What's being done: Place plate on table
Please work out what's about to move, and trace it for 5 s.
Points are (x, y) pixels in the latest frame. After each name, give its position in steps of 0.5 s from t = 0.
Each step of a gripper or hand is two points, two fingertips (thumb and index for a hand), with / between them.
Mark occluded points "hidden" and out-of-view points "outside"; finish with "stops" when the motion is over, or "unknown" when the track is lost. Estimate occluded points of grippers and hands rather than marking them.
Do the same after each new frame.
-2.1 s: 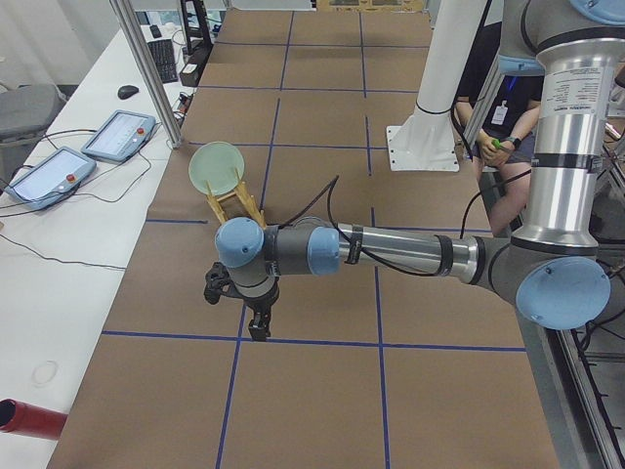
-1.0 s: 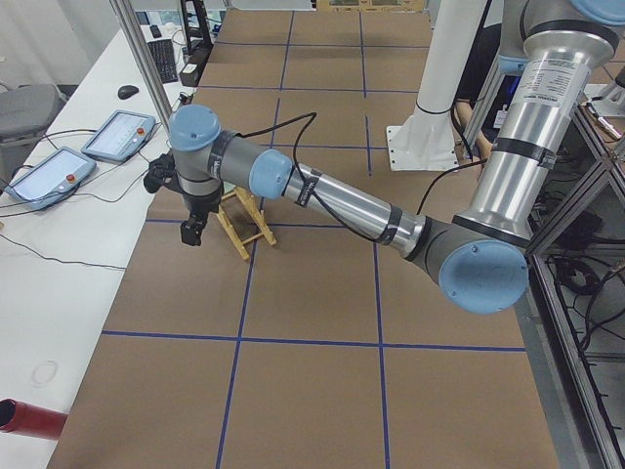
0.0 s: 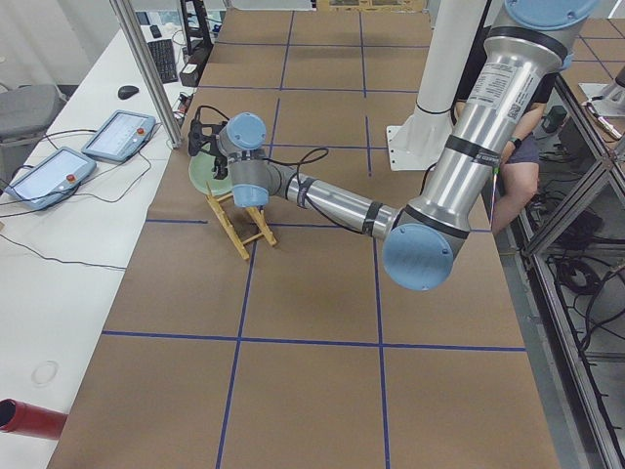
pale green plate: (217, 168) (217, 168) (217, 168) (217, 168) (216, 168) (215, 168) (214, 167) (213, 167) (212, 167) (210, 167) (203, 163)
black robot gripper: (218, 179)/(221, 174) (222, 169)/(224, 164) (220, 165)/(222, 160) (214, 164)/(217, 160) (211, 162)/(214, 158) (210, 160)/(213, 156) (209, 158)/(212, 155) (210, 156)/(212, 154) (211, 157)/(214, 154) (213, 157)/(215, 154) (203, 152)/(204, 150)
human hand on the right: (500, 155)/(495, 166) (501, 147)/(498, 158) (499, 139)/(499, 150) (495, 131)/(498, 142) (494, 127)/(498, 138) (496, 129)/(497, 140) (498, 131)/(496, 141) (499, 135)/(495, 145) (498, 142)/(495, 154) (497, 149)/(494, 162) (498, 149)/(495, 162)

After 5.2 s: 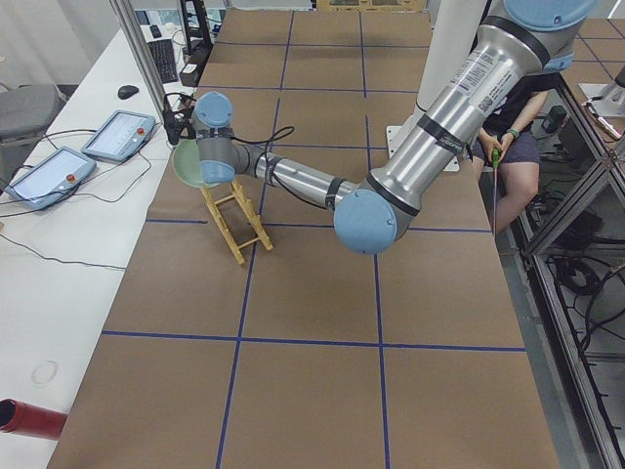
pale green plate: (200, 161) (201, 138) (219, 113) (251, 116) (285, 125) (296, 145) (306, 171) (307, 175) (307, 179) stops
black robot gripper: (198, 149)/(200, 148) (197, 121)/(199, 119) (215, 90)/(217, 88) (249, 92)/(251, 90) (287, 102)/(289, 100) (303, 126)/(305, 123) (316, 158)/(318, 155) (291, 152)/(293, 147) (266, 145)/(267, 139) (240, 139)/(241, 131) (237, 224)/(240, 217)

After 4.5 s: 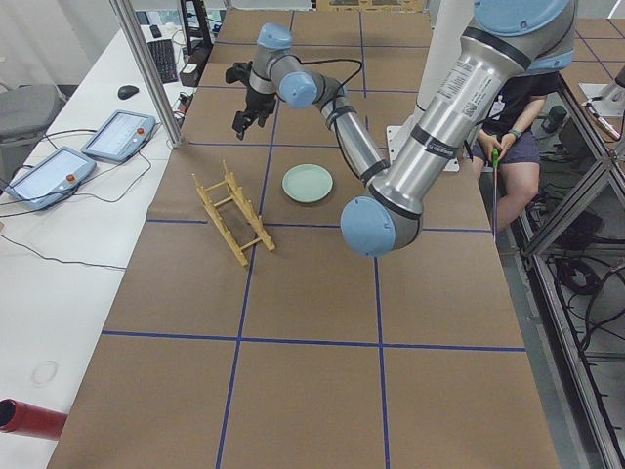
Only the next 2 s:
green-handled stick: (495, 190) (496, 190) (496, 190) (508, 162) (522, 126)
black robot gripper: (239, 139)/(240, 131) (237, 226)/(240, 220) (235, 314)/(239, 308) (244, 343)/(248, 338) (257, 360)/(259, 353)

